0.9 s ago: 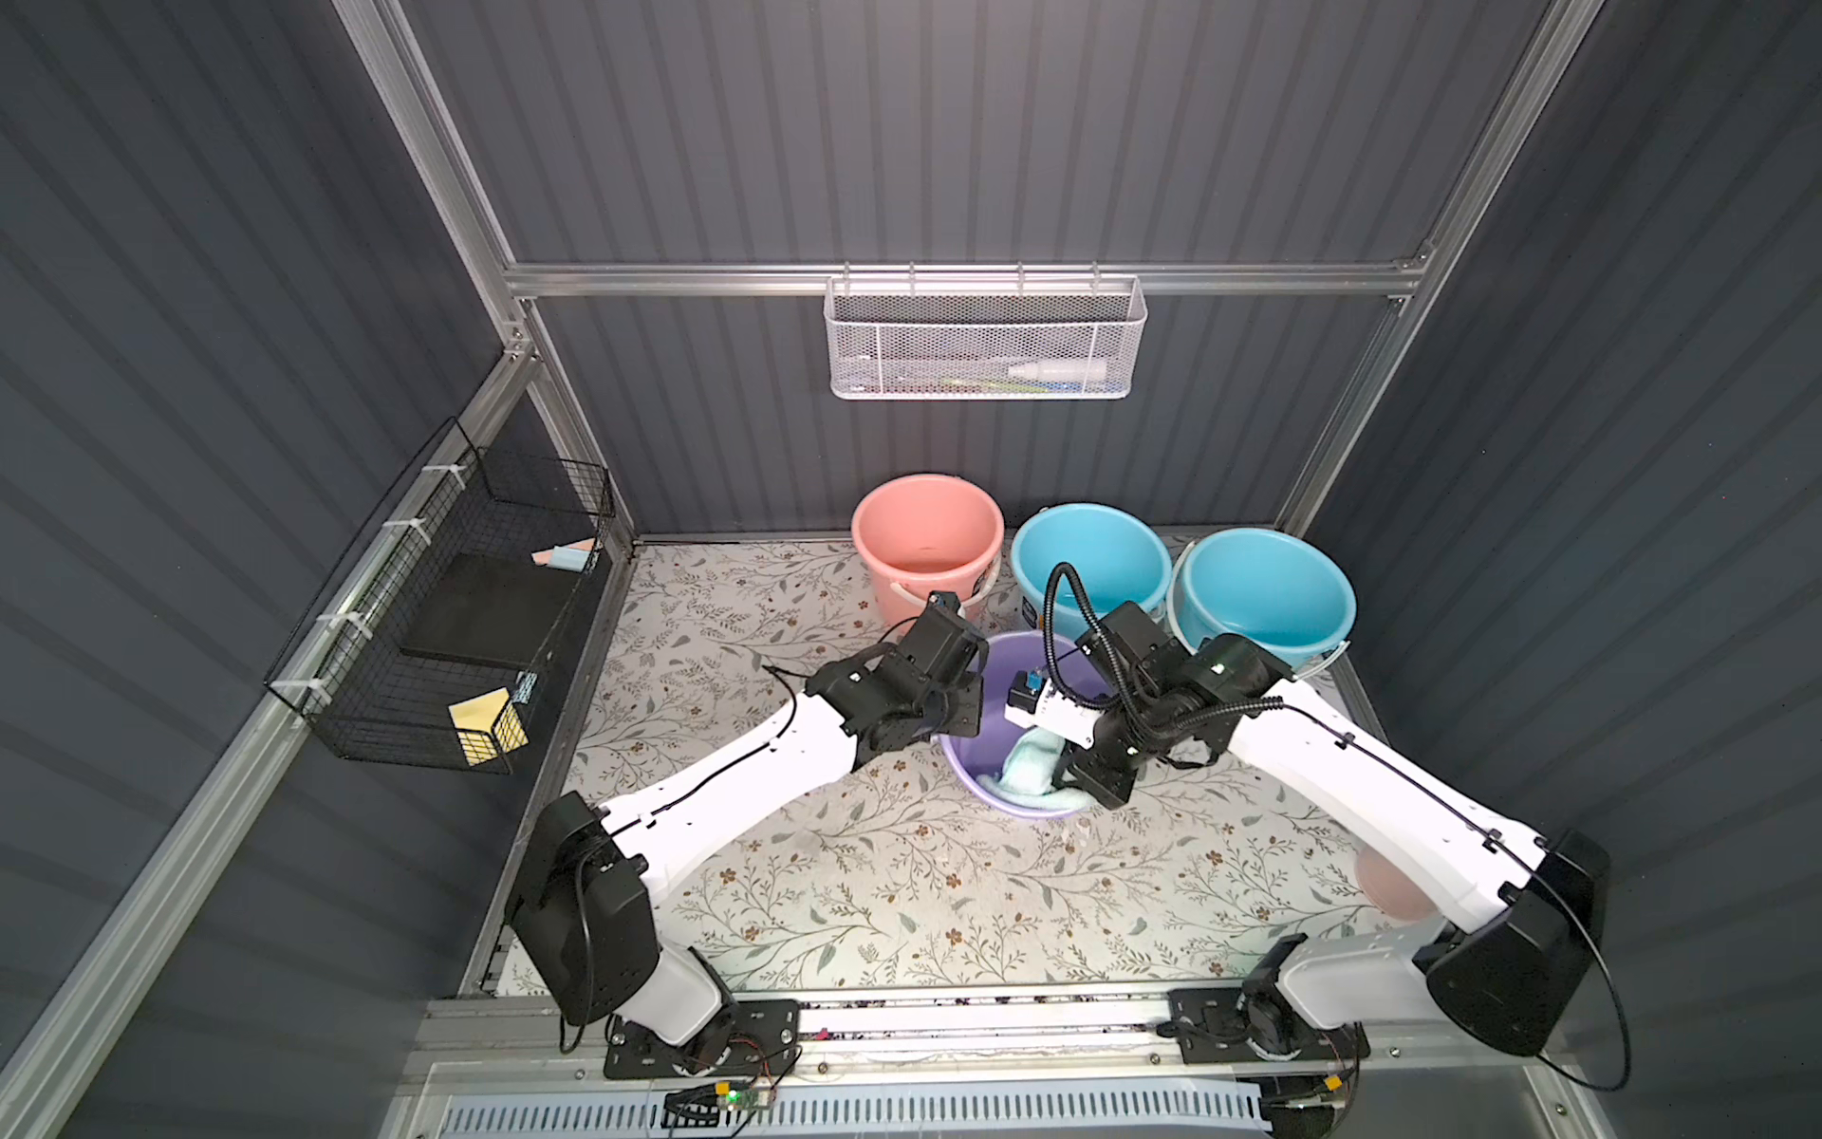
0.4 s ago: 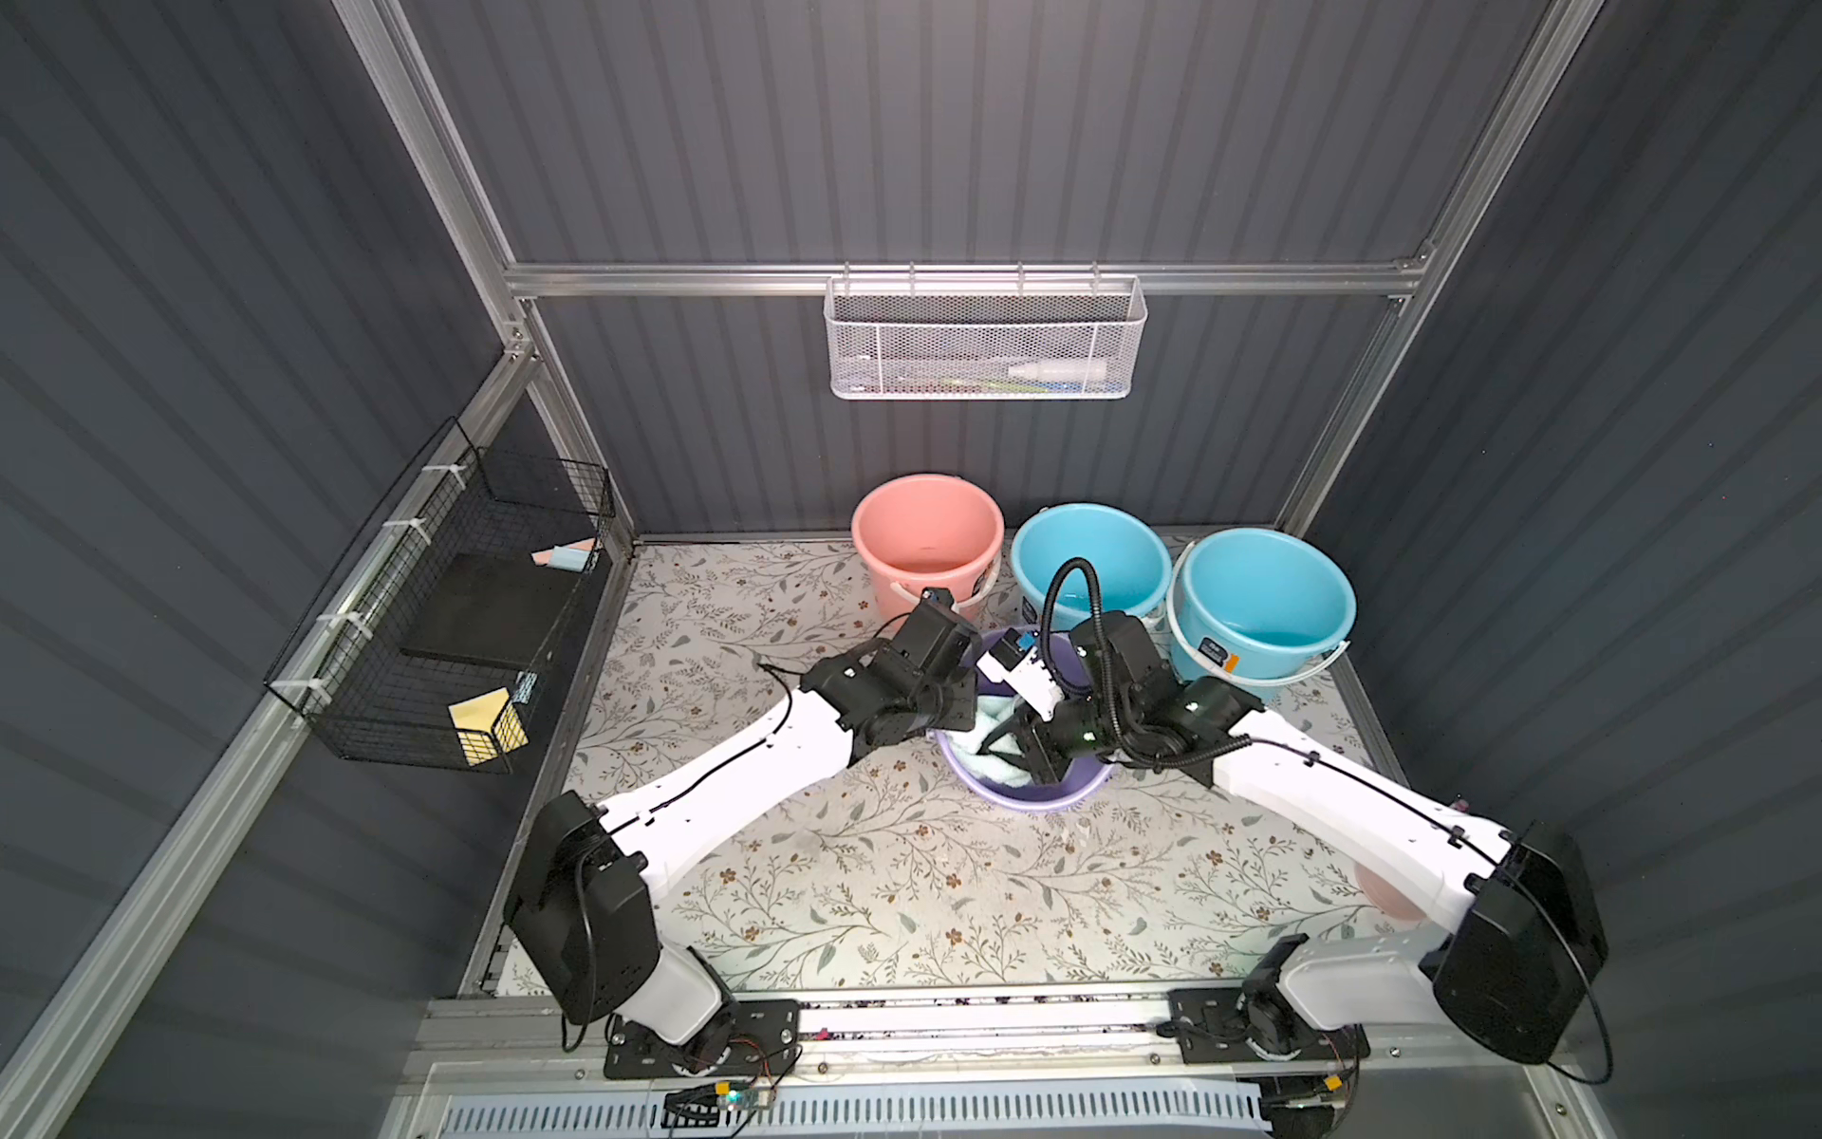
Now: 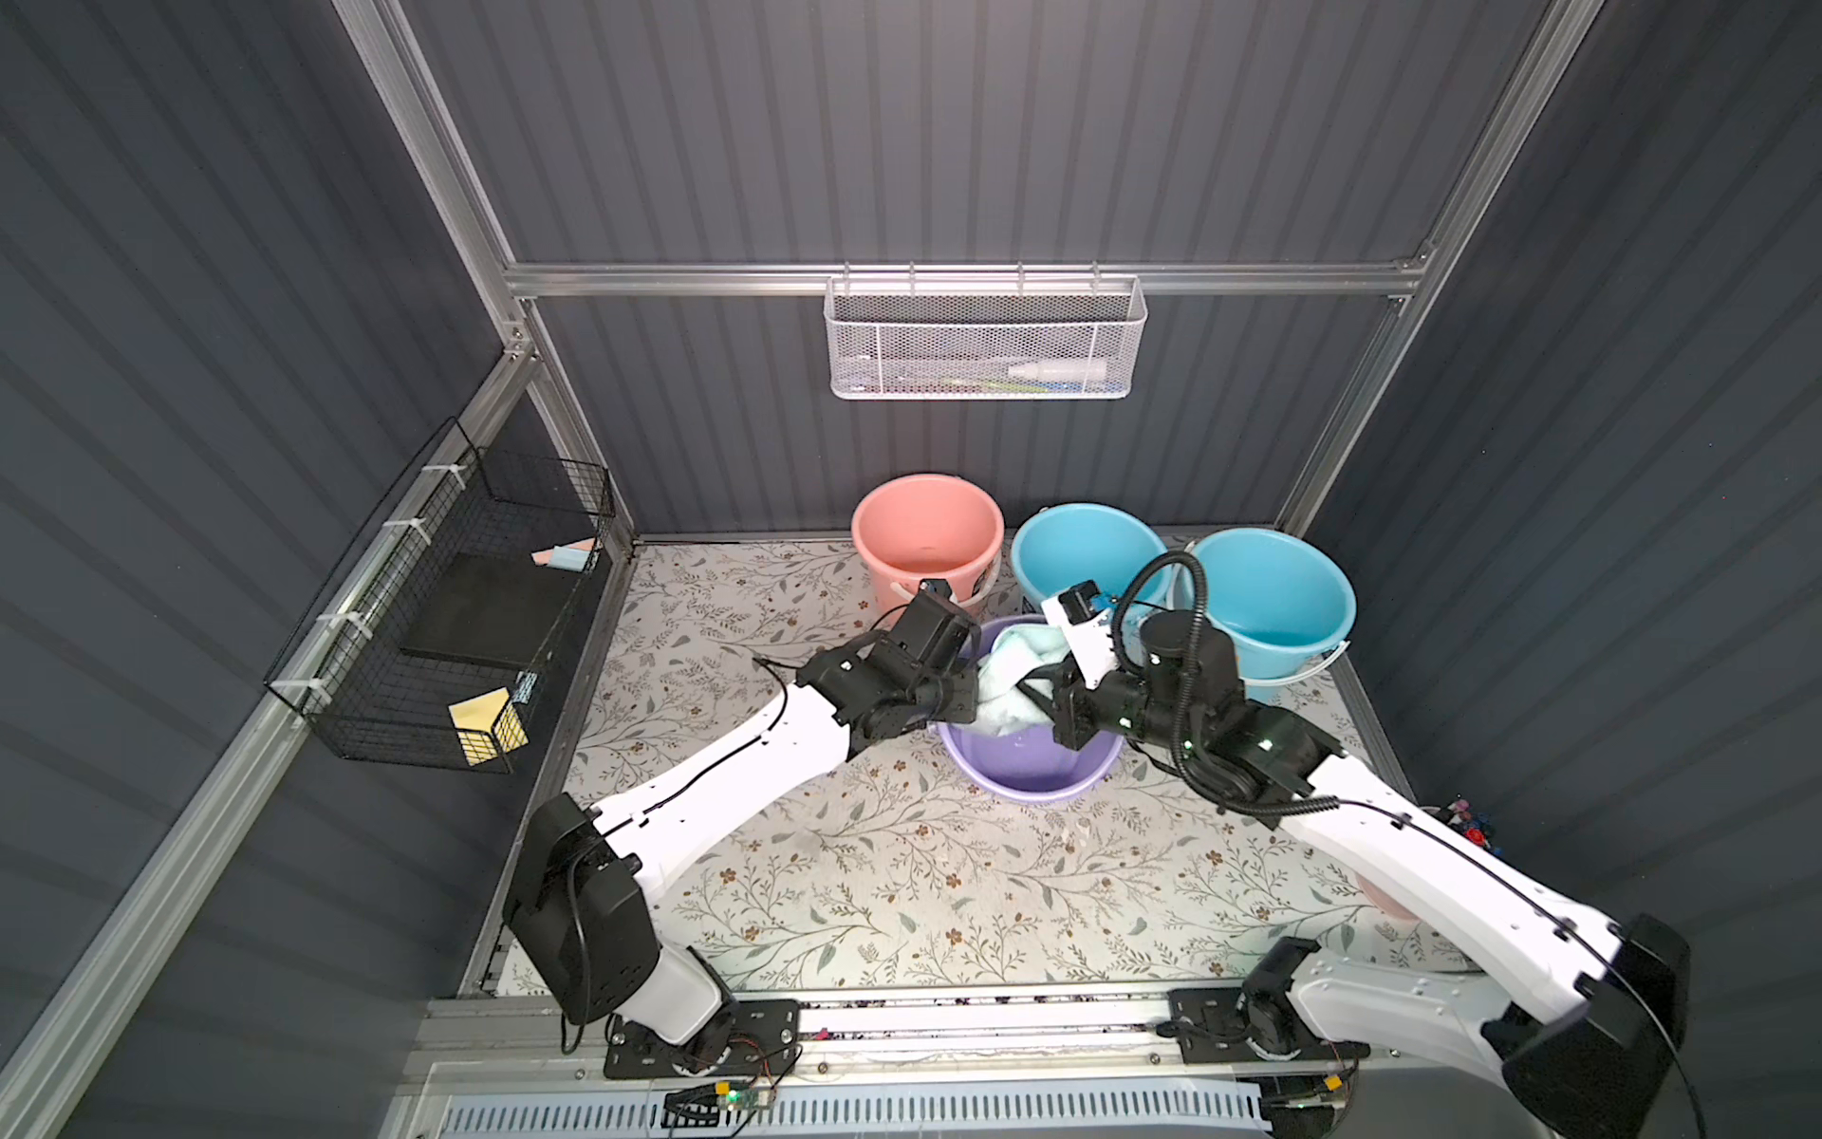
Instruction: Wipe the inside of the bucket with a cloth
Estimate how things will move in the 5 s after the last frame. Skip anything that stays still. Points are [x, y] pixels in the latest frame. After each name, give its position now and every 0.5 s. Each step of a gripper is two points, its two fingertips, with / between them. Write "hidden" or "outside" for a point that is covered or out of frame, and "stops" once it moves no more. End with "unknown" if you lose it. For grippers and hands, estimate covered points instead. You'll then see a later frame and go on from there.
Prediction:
purple bucket: [1028, 709] [937, 663] [874, 652] [794, 626] [769, 567] [752, 581] stops
mint green cloth: [1016, 681] [1104, 615] [1113, 618] [1116, 618] [1116, 621] [1119, 624] [1085, 642] [1025, 707] [982, 779] stops
robot's left gripper: [951, 682]/[958, 683] [857, 663]/[863, 662] [786, 669]/[792, 665] [722, 662]/[726, 656] [715, 606]/[718, 601] [713, 618]/[721, 599] [703, 621]/[725, 560] [712, 591]/[741, 524] [796, 575]/[833, 529] [934, 665]/[945, 658] [979, 750]/[980, 750]
robot's right gripper: [1014, 676]/[1017, 675] [1115, 616]/[1119, 614] [1126, 618]/[1130, 616] [1129, 619]/[1132, 617] [1128, 624]/[1131, 622] [1132, 627]/[1136, 625] [1112, 631]/[1115, 629] [1028, 702]/[1031, 700] [975, 787]/[1012, 769] [985, 780]/[1039, 764] [987, 781]/[1040, 765]

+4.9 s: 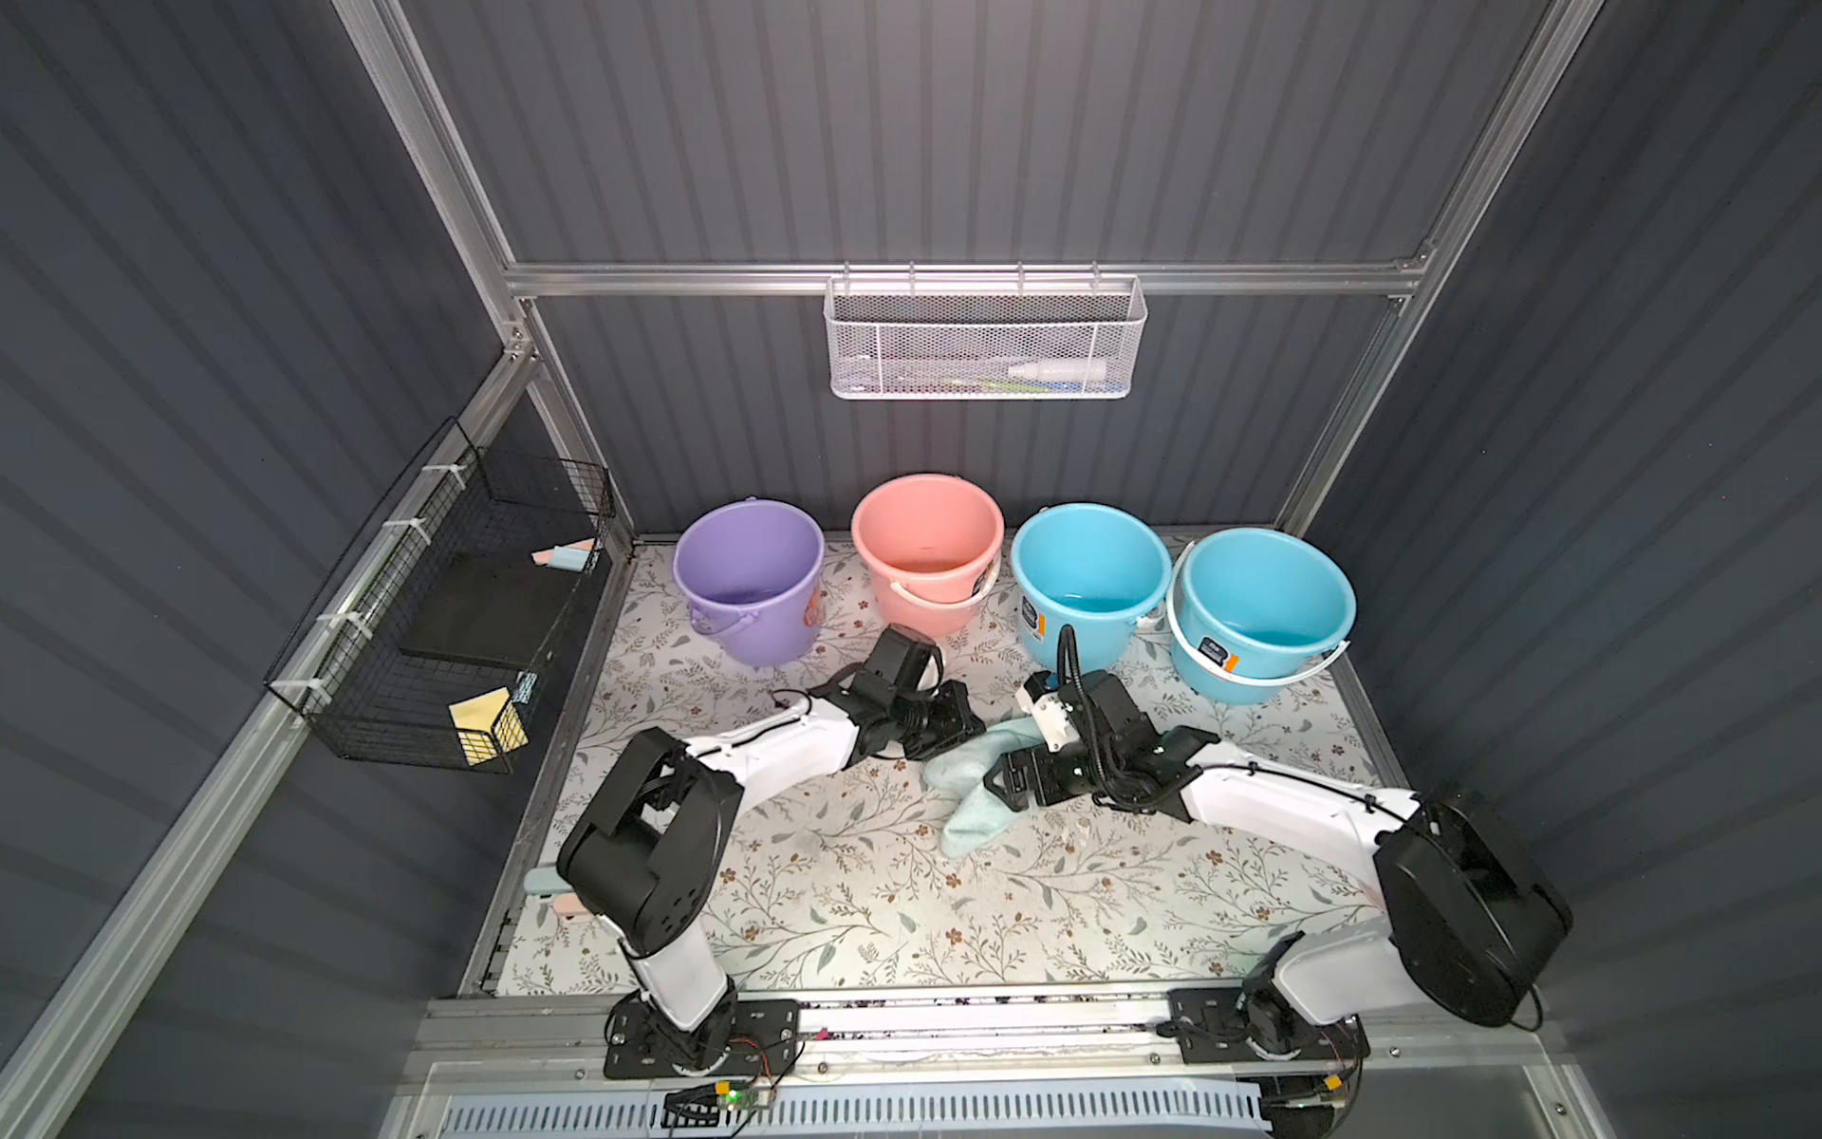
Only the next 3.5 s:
robot's left gripper: [983, 730]/[984, 729] [970, 787]/[971, 787] [958, 775]/[959, 775] [899, 666]/[951, 653] [734, 697]/[805, 666] [686, 681]/[754, 648] [680, 642]/[751, 623] [686, 642]/[757, 624]
robot's right gripper: [986, 782]/[1040, 767] [1000, 772]/[1055, 754] [1077, 726]/[1147, 704] [1117, 734]/[1194, 714] [1180, 735]/[1259, 736] [1213, 701]/[1287, 717] [1177, 686]/[1242, 694] [1170, 675]/[1234, 681]

